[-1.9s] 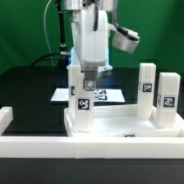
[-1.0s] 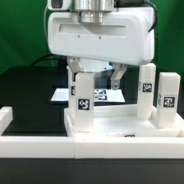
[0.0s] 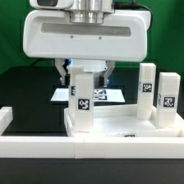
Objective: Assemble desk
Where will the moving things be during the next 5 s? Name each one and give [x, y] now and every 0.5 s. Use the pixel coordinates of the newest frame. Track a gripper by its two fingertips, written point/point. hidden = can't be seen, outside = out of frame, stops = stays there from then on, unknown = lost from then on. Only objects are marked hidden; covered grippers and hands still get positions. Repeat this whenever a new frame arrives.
gripper: [69, 84]/[100, 85] [76, 84]/[92, 85] [75, 84]/[88, 86] [82, 84]/[87, 87] [86, 84]/[87, 88] [80, 82]/[95, 90] [75, 83]/[102, 89] [70, 85]/[106, 88] [66, 86]/[103, 87] [73, 86]/[93, 87] [76, 85]/[91, 88]

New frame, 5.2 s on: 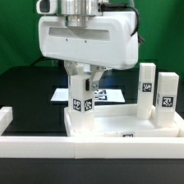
white desk top with legs: [121, 122] [123, 123] [123, 124] [123, 124] [123, 124] [123, 124] [123, 124] [123, 124] [125, 125] [127, 126] [127, 126]
gripper: [77, 86]/[90, 88] [84, 86]/[88, 90] [87, 86]/[89, 91] [81, 84]/[96, 92] [79, 85]/[107, 91] [70, 84]/[106, 87] [66, 86]/[104, 87] [75, 86]/[92, 86] [75, 86]/[92, 87] [78, 85]/[91, 88] [80, 85]/[86, 88]

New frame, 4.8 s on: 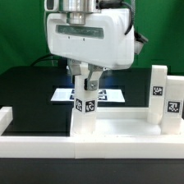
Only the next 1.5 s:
gripper: [79, 85]/[89, 88] [82, 85]/[82, 88] [84, 84]/[78, 87] [86, 83]/[77, 88]

